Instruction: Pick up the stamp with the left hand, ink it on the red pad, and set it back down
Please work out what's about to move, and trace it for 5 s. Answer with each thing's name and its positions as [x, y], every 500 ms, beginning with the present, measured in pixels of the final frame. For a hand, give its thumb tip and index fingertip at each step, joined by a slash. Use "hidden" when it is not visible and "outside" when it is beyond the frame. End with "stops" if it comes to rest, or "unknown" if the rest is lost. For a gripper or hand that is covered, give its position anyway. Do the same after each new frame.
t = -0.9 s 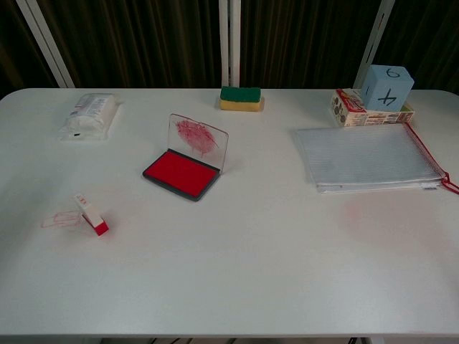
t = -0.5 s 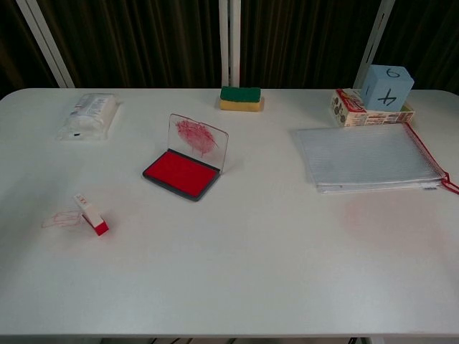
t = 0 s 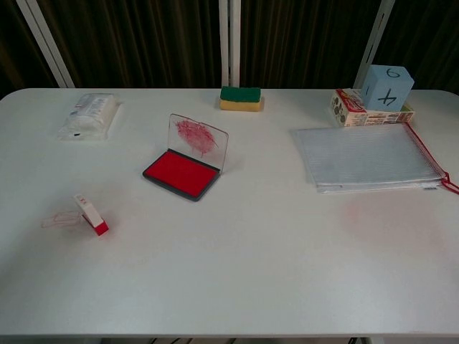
white and red stamp: [91, 215] [91, 215] [91, 215] [91, 215] [91, 215] [92, 214] [91, 212] [93, 200] [137, 172] [178, 154] [184, 157]
silver and black robot hand: outside outside [76, 222]/[98, 185] [81, 223]/[95, 193] [85, 220]/[91, 198] [90, 219]/[92, 202] [91, 218]/[89, 203] [96, 205]/[88, 189] [141, 176]/[133, 160] [183, 156]/[176, 140] [189, 158]/[181, 144]

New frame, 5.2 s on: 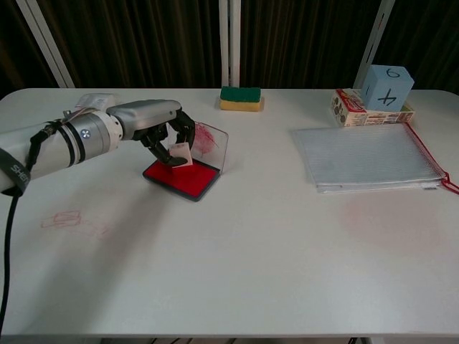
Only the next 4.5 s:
white and red stamp: [181, 159] [178, 158] [136, 143] [73, 179] [65, 202] [64, 207] [66, 204] [67, 204] [64, 210] [62, 211]
silver and black robot hand: [186, 161]/[179, 146] [184, 161]/[175, 145] [142, 145]/[134, 129] [79, 182]/[70, 165] [70, 205]/[60, 189] [68, 210]/[60, 194] [66, 204]/[66, 190] [61, 199]/[69, 188] [50, 192]/[59, 186] [29, 163]/[41, 156]

